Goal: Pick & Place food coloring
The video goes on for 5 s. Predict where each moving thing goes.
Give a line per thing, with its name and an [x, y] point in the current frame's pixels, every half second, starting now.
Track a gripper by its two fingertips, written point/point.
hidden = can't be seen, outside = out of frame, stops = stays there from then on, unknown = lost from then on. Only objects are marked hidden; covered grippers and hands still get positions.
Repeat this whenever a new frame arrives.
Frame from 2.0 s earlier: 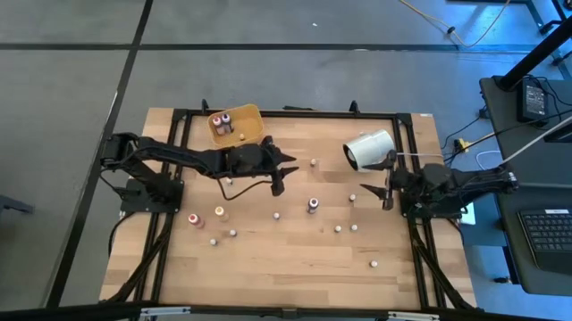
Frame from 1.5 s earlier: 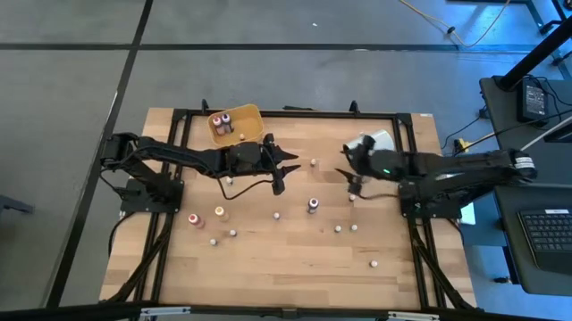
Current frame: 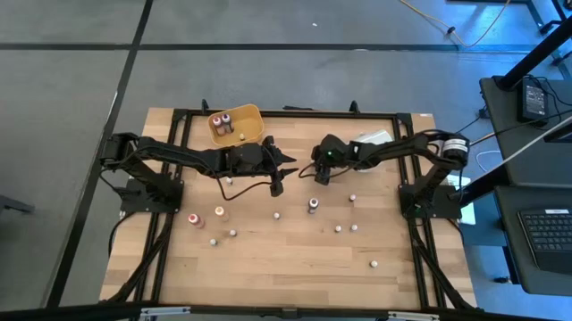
small dark bottle with white cap: hidden hidden [287, 147] hidden hidden hidden hidden [265, 162] [265, 162] hidden hidden
robot's left gripper: [296, 161]/[298, 169] [296, 161]/[298, 169] [285, 152]/[288, 160] [275, 163]/[279, 171] [275, 163]/[278, 172] [275, 163]/[278, 172] [275, 164]/[278, 172] [274, 165]/[278, 173] [280, 179]/[282, 188] [286, 159]/[289, 167] [288, 156]/[290, 168]
robot's right gripper: [312, 165]/[314, 156] [312, 162]/[313, 159] [290, 151]/[291, 148] [274, 156]/[275, 153] [265, 162]/[266, 159] [265, 163]/[266, 159] [266, 167]/[267, 160] [288, 157]/[290, 148] [330, 179]/[330, 168] [341, 185]/[341, 174] [344, 195]/[343, 185]

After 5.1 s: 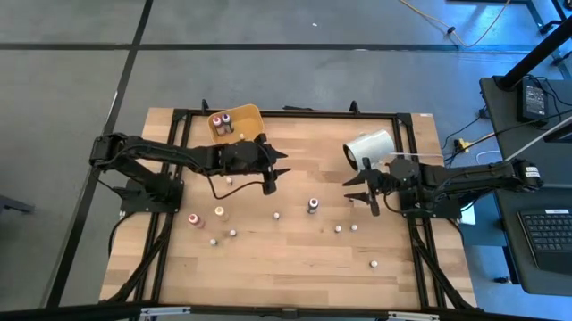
robot's left gripper: [288, 156]/[290, 169] [268, 143]/[275, 152] [269, 154]/[275, 162] [266, 154]/[272, 162] [265, 156]/[271, 164] [264, 157]/[268, 163] [266, 160]/[268, 162] [261, 130]/[263, 131] [250, 126]/[252, 127] [250, 130]/[252, 130] [249, 130]/[253, 131]

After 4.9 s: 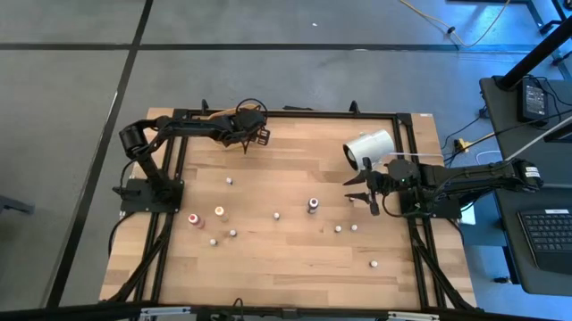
robot's left gripper: [249, 130]/[253, 131] [251, 130]/[255, 131] [273, 151]/[275, 155] [280, 160]/[282, 167] [282, 164]/[285, 176] [233, 168]/[244, 174] [227, 175]/[238, 181] [227, 178]/[236, 183] [230, 180]/[233, 182] [245, 160]/[247, 162] [249, 124]/[252, 126]

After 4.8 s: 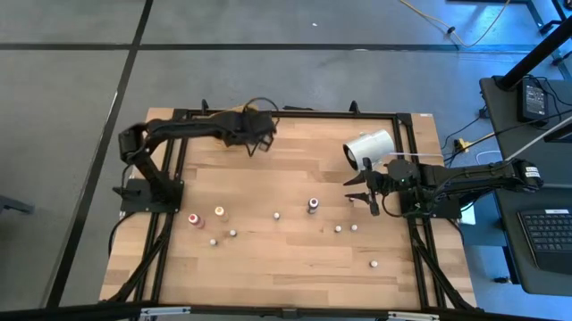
robot's left gripper: [248, 130]/[251, 131] [247, 125]/[251, 126] [249, 128]/[253, 130] [253, 127]/[259, 130] [282, 158]/[284, 165] [300, 198]/[299, 206] [298, 204]/[298, 213] [292, 208]/[292, 221] [287, 209]/[287, 223] [282, 211]/[282, 222] [279, 209]/[280, 218]

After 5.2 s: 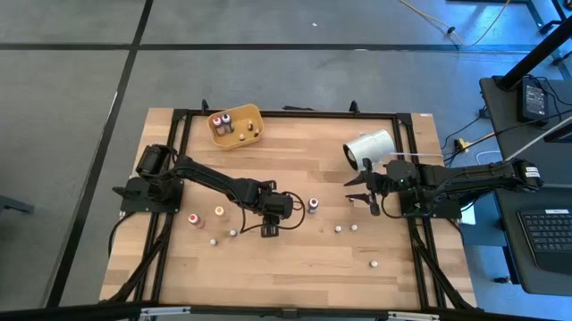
robot's left gripper: [277, 208]/[278, 217] [277, 209]/[278, 217] [276, 211]/[277, 218] [276, 211]/[276, 215] [261, 150]/[264, 152] [252, 127]/[255, 128] [254, 130]/[258, 131] [255, 129]/[261, 132] [259, 123]/[266, 127] [274, 186]/[275, 195] [242, 188]/[247, 197]

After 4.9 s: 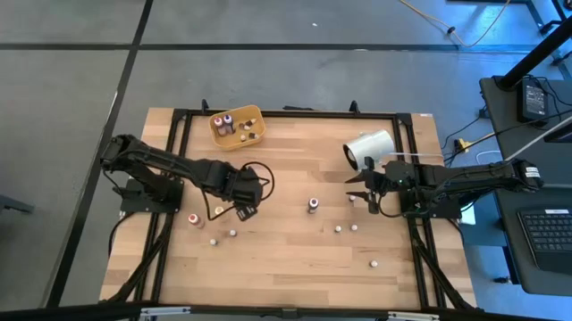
purple food coloring bottle: [313, 206] [313, 206] [313, 206] [313, 206] [313, 206] [313, 206] [312, 204] [311, 202] [286, 169] [269, 159] [262, 161]
robot's left gripper: [241, 189]/[246, 197] [253, 186]/[257, 195] [256, 179]/[257, 188] [257, 170]/[258, 180] [257, 169]/[258, 179] [257, 170]/[258, 180] [257, 170]/[258, 180] [257, 169]/[258, 179] [254, 164]/[256, 174] stops
robot's right gripper: [346, 193]/[345, 183] [344, 191]/[343, 181] [342, 192]/[340, 181] [323, 192]/[321, 182] [314, 202]/[310, 190] [313, 209]/[309, 193] [313, 209]/[309, 195] [310, 203]/[308, 197] [285, 170]/[285, 162] [262, 155]/[262, 148] [259, 163]/[259, 157]

